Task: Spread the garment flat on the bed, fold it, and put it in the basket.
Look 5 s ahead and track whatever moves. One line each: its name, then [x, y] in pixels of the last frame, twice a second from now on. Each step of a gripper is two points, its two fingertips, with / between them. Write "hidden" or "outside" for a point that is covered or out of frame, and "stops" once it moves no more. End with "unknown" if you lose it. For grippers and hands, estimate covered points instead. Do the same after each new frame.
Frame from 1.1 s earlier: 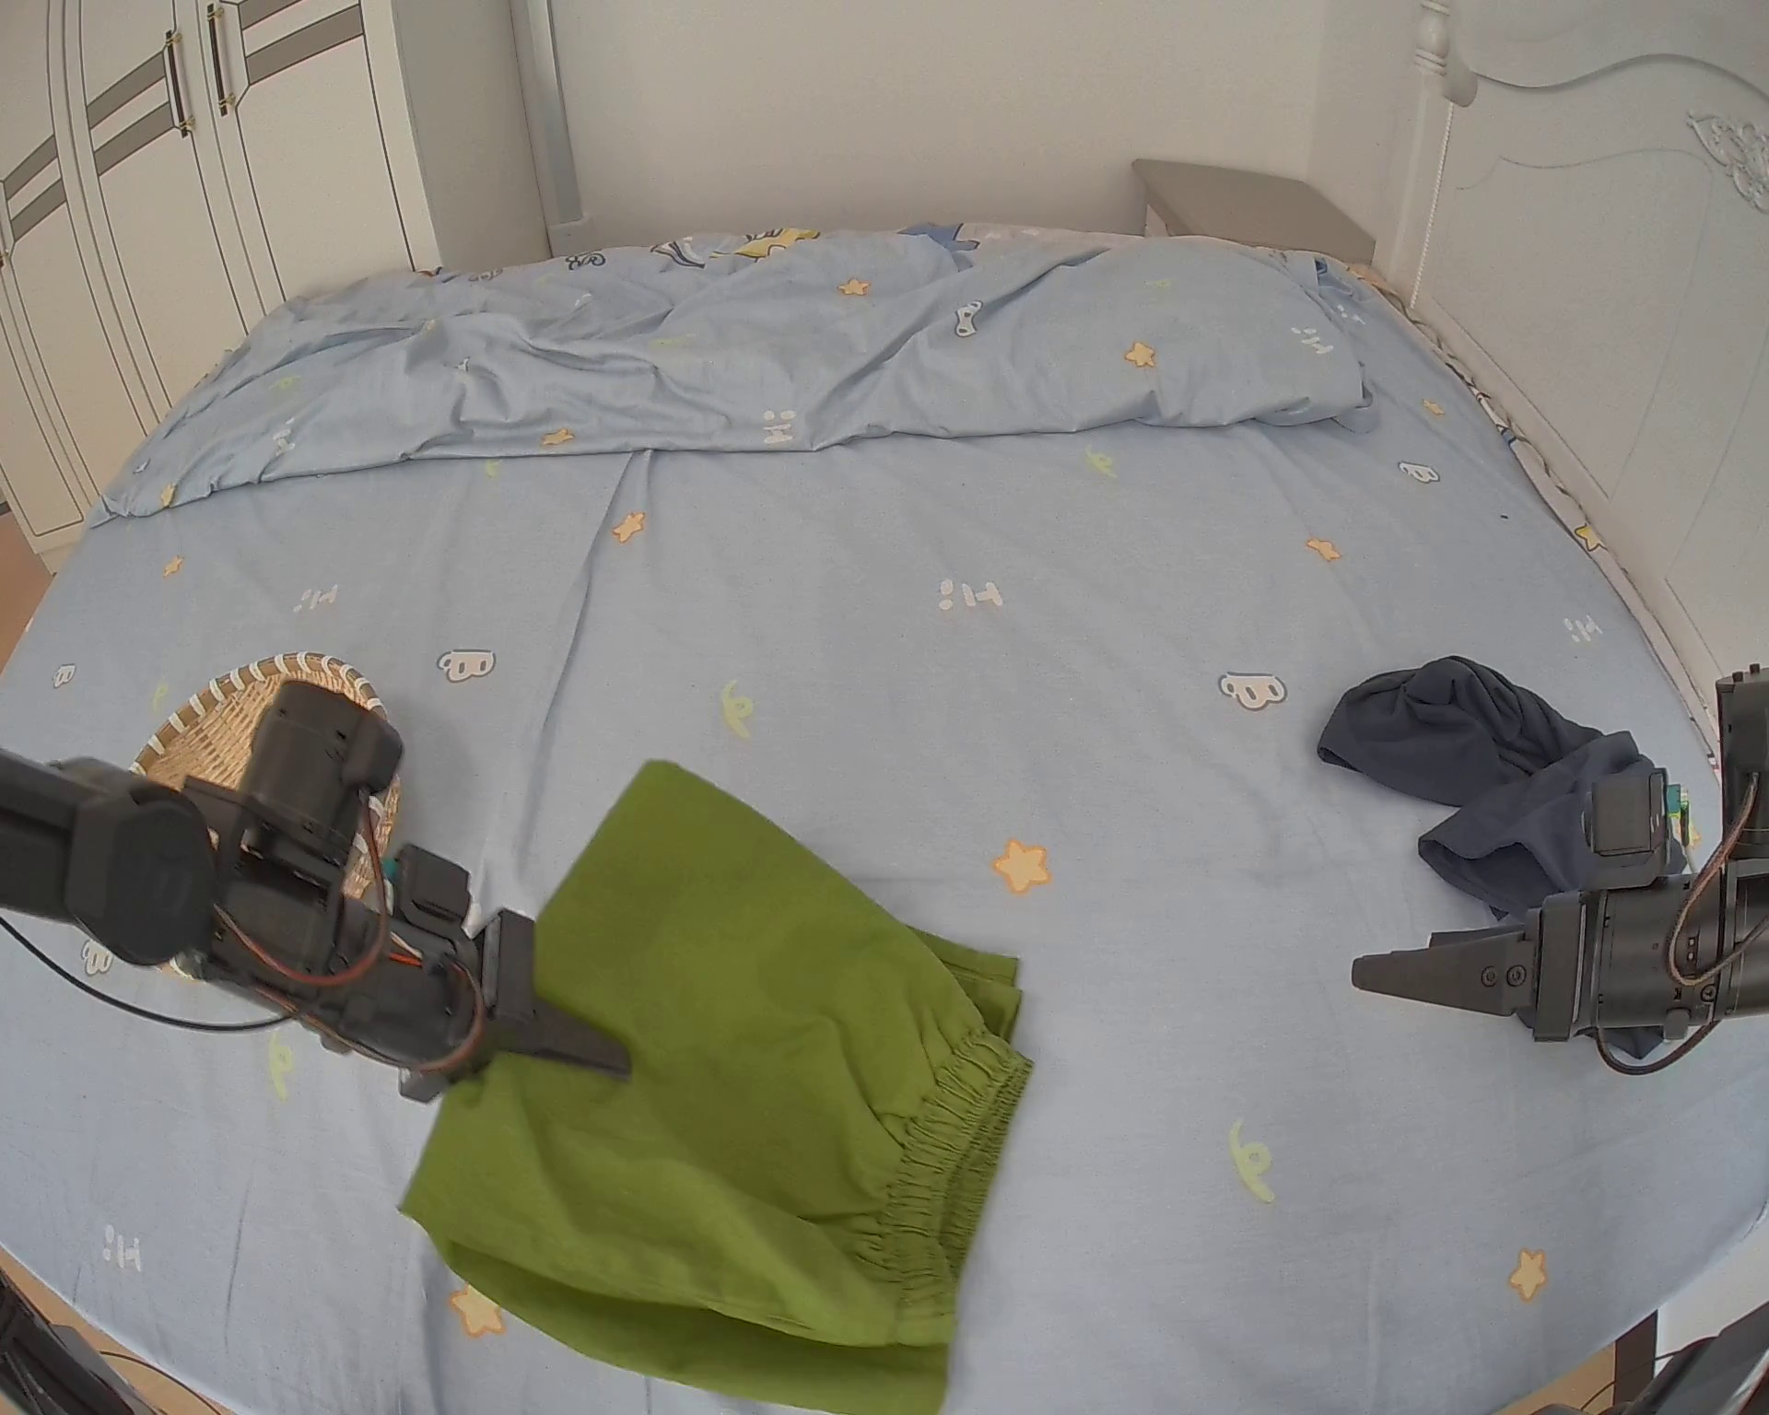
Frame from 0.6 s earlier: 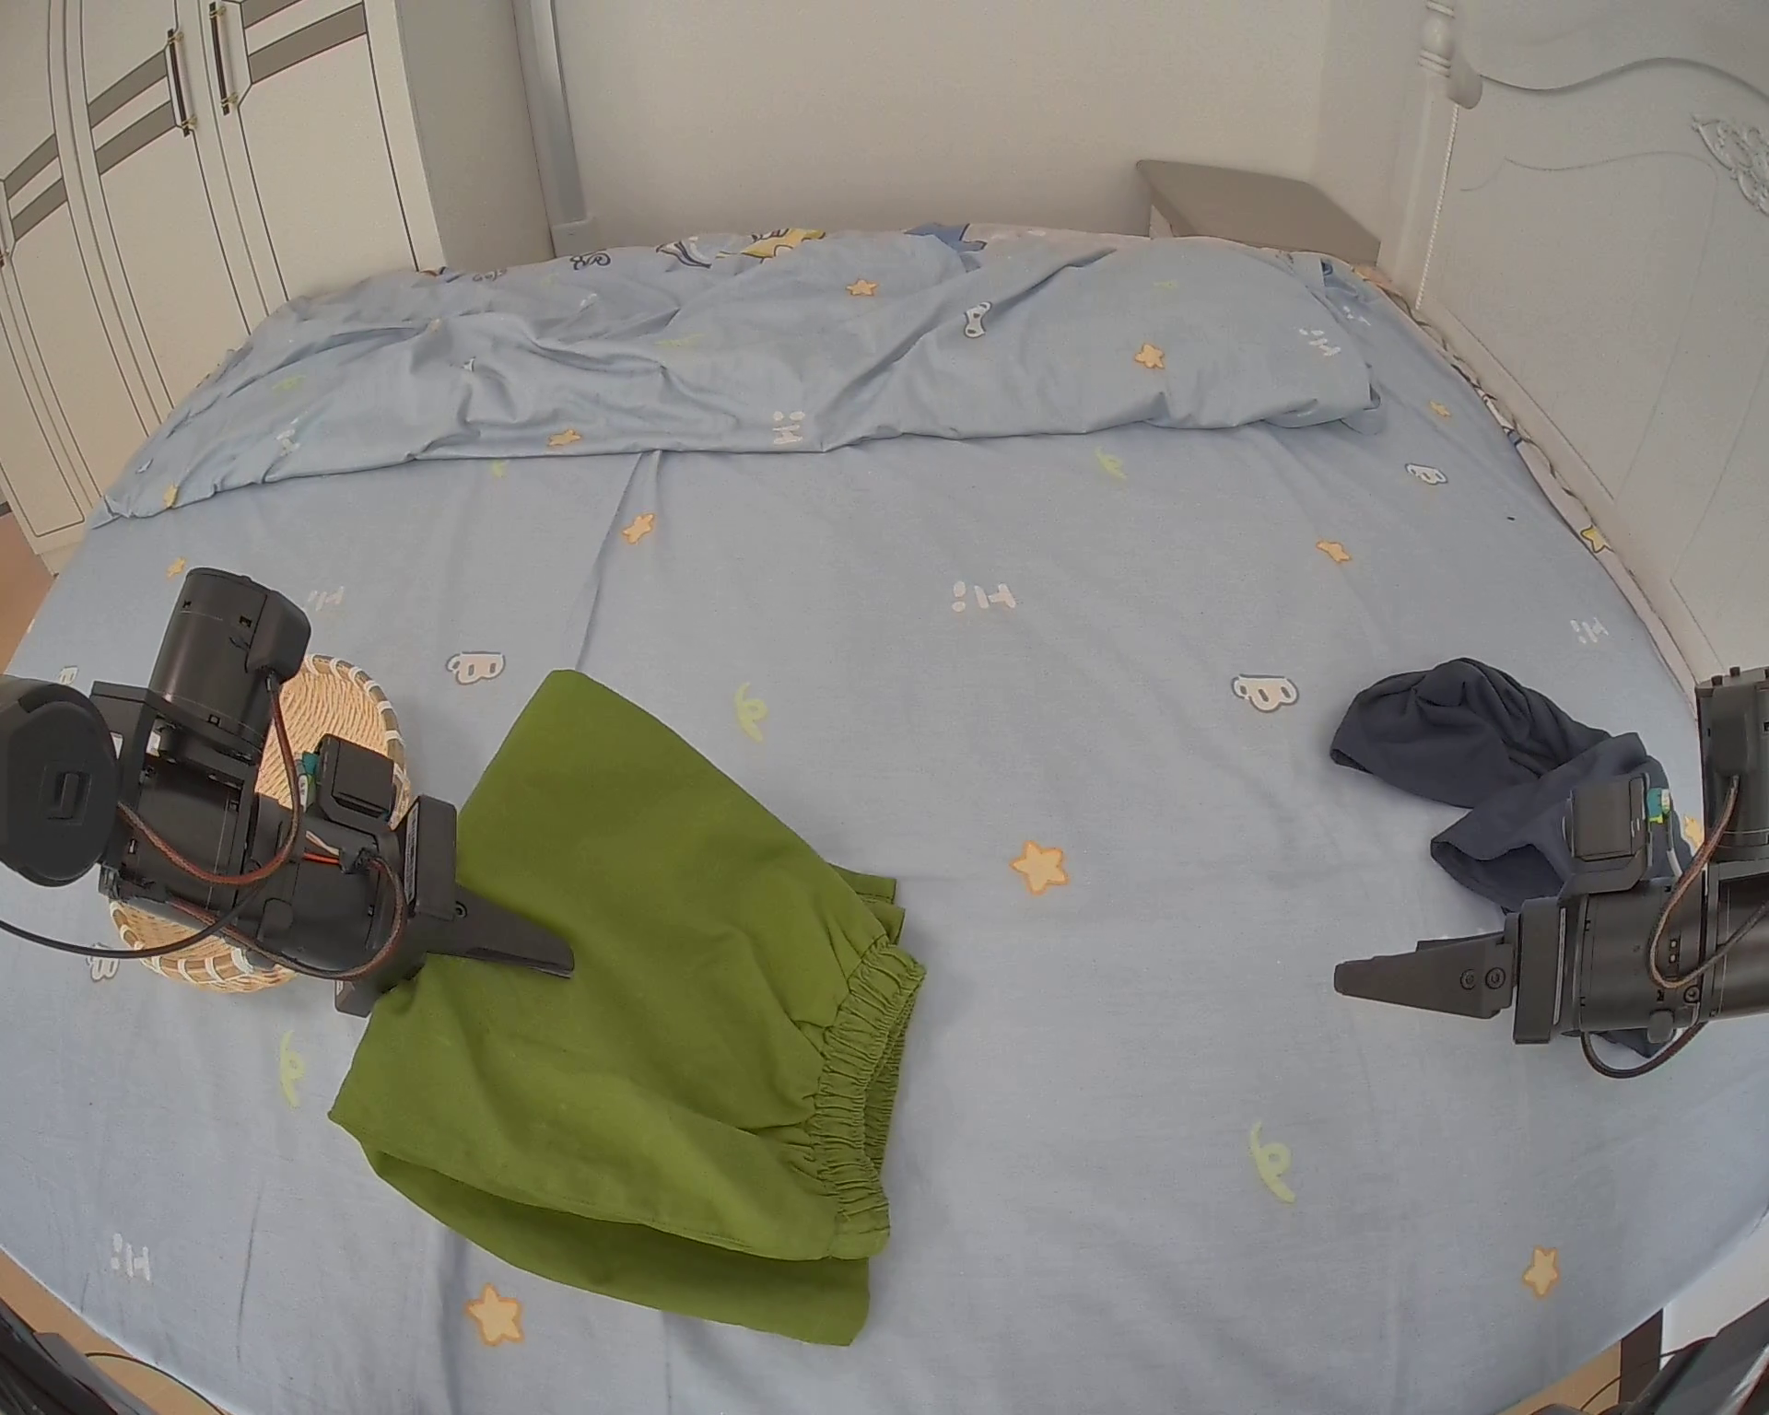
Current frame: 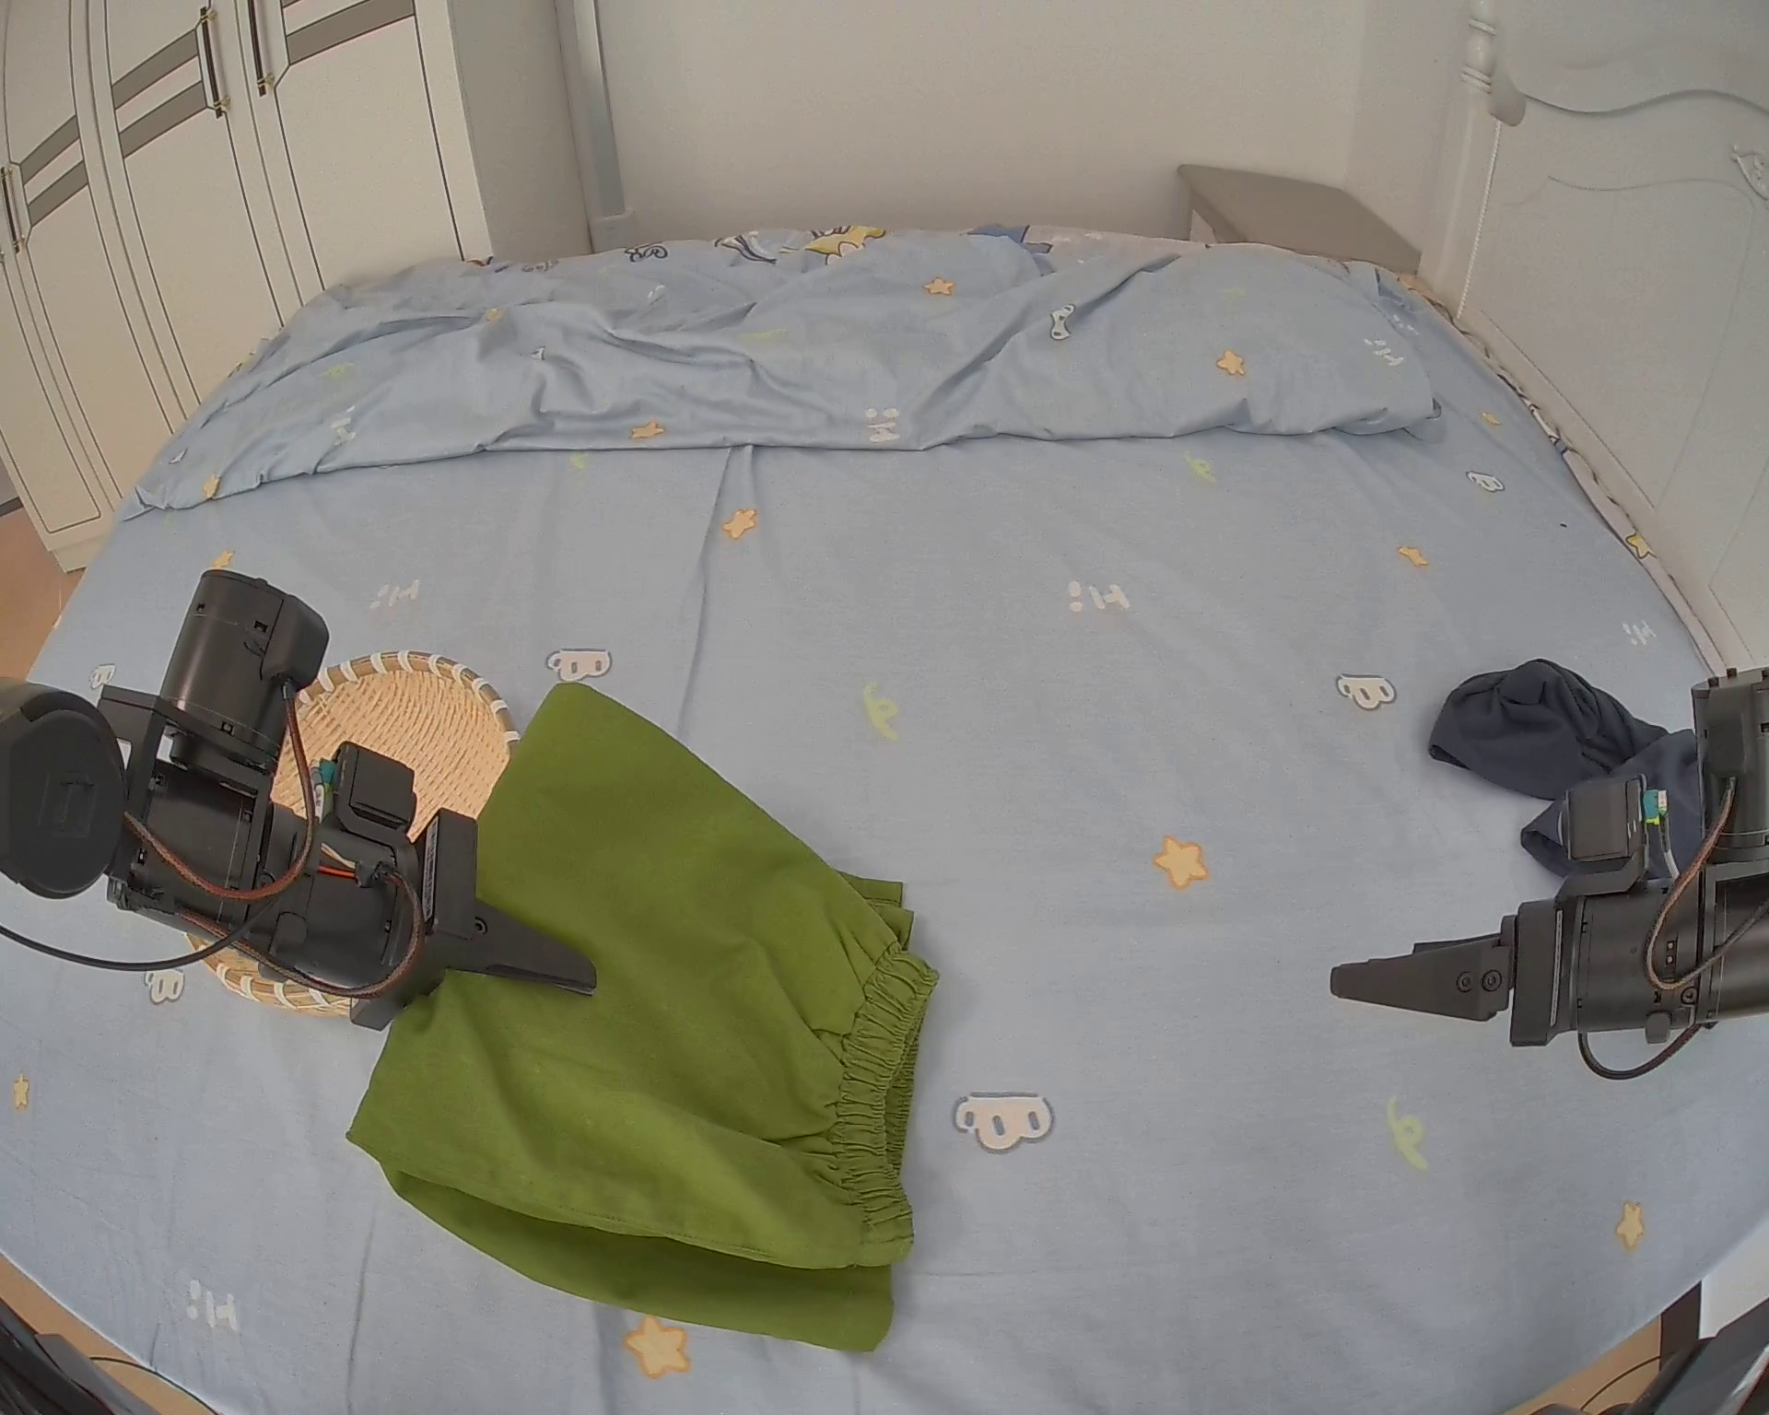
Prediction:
green shorts: [652, 1039] [672, 988] [656, 863] [596, 687] [502, 684] [481, 793] [494, 839] stops
robot's left gripper: [576, 966]/[584, 959] [629, 944]/[639, 939] [625, 755]/[635, 754] [507, 502]/[516, 498] [374, 517]/[381, 511] [336, 726]/[343, 721] [393, 855]/[399, 851] [364, 876]/[442, 818] [245, 867]/[342, 792] [113, 912]/[197, 831] [114, 1254]/[174, 1293]
robot's right gripper: [1329, 984]/[1407, 959] [1335, 983]/[1413, 959] [1362, 959]/[1439, 933] [1378, 950]/[1451, 923] [1400, 938]/[1468, 910] [1404, 939]/[1471, 910] [1402, 941]/[1470, 912] [1401, 945]/[1468, 916] [1403, 952]/[1469, 920] [1585, 1099]/[1608, 1008] [1634, 1288]/[1666, 1165]

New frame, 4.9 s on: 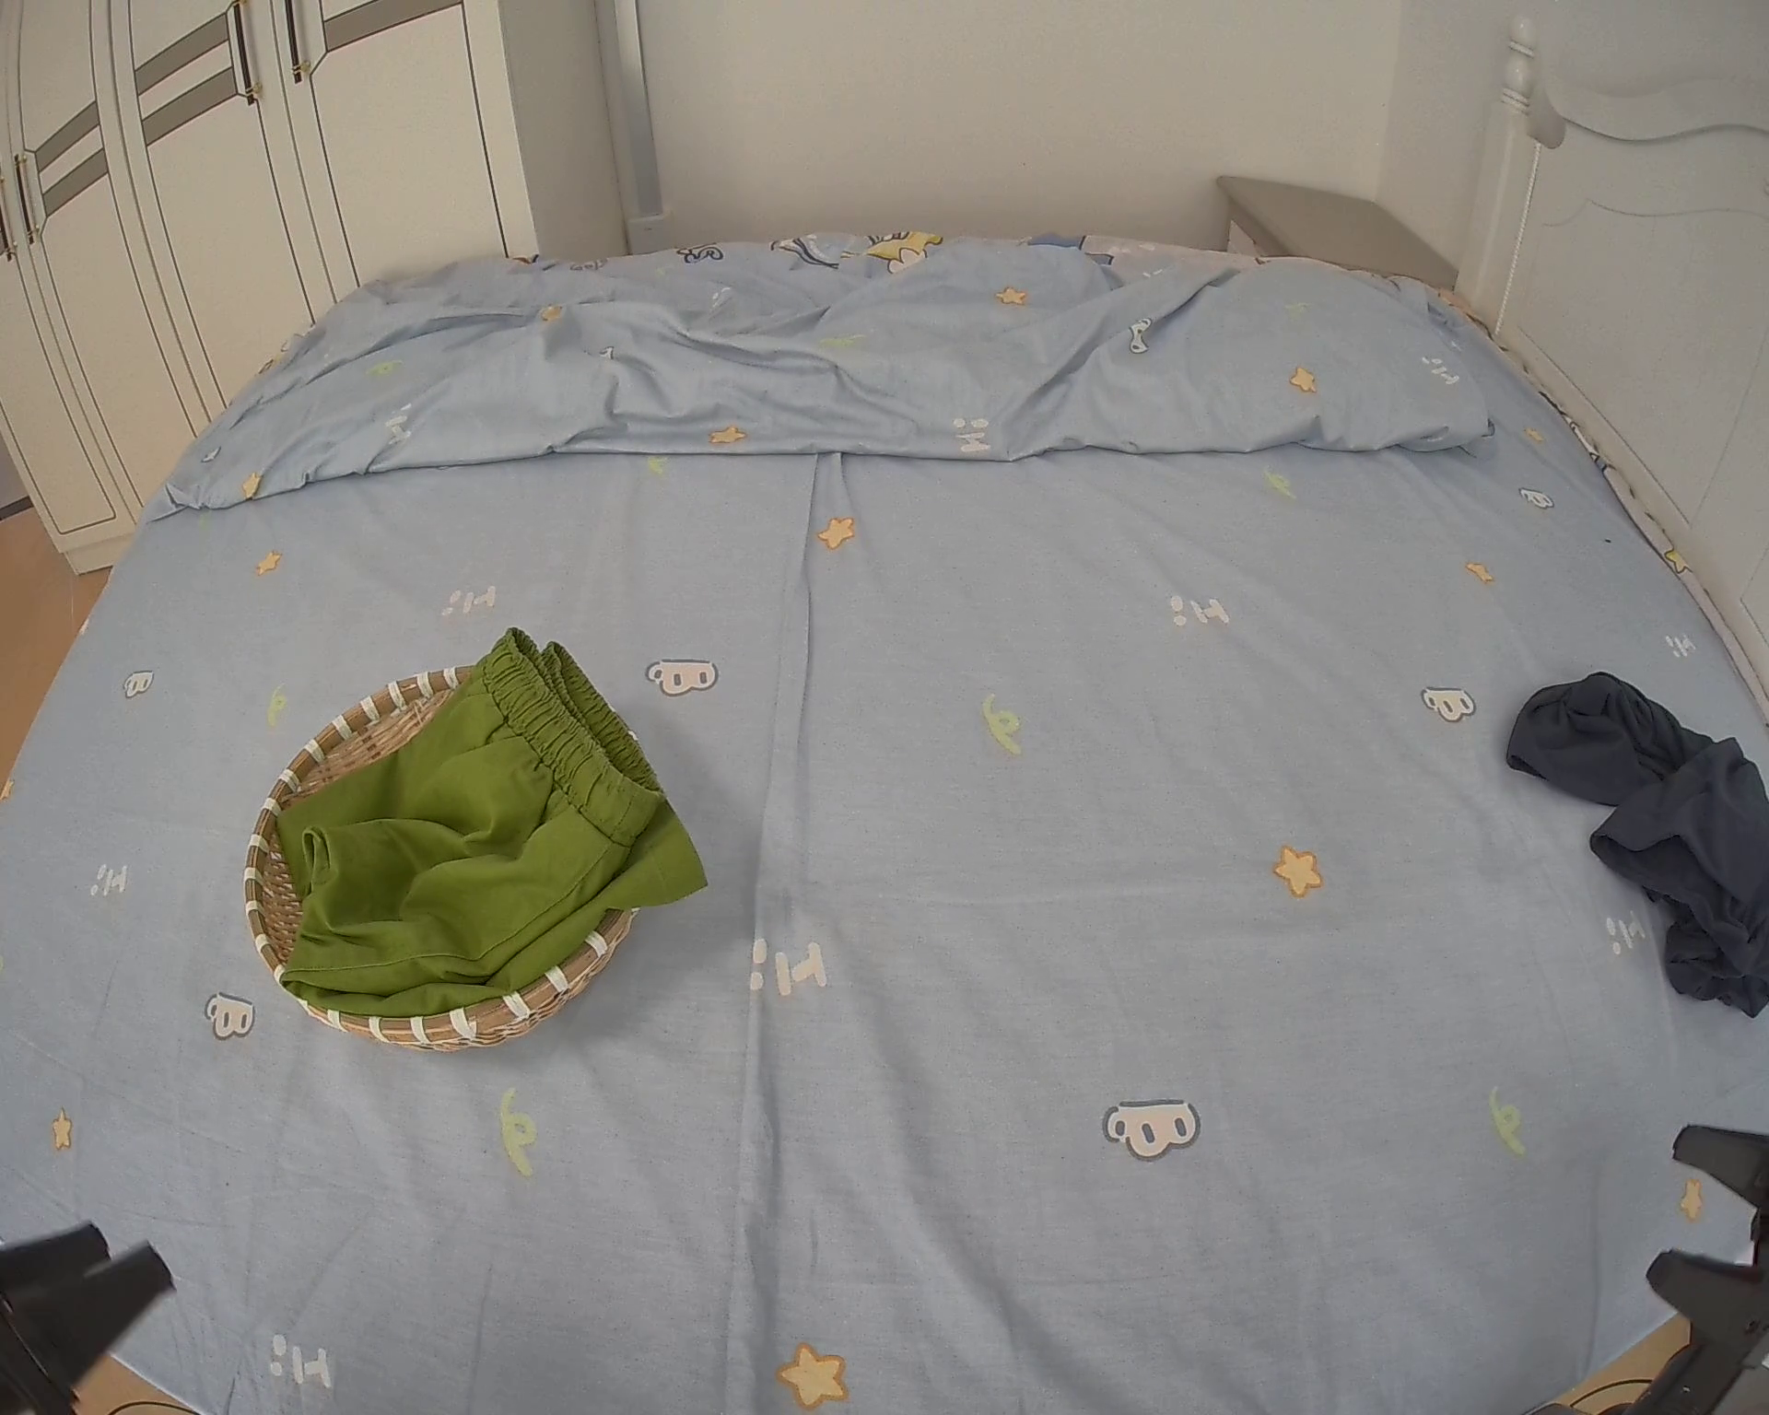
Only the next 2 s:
robot's left gripper: [88, 1208]/[139, 1232] [88, 1230]/[189, 1286] [32, 1158]/[142, 1206] [80, 1186]/[204, 1255] [80, 1186]/[203, 1254]
robot's right gripper: [1643, 1265]/[1670, 1141] [1608, 1282]/[1672, 1192] [1674, 1185]/[1761, 1126] stops

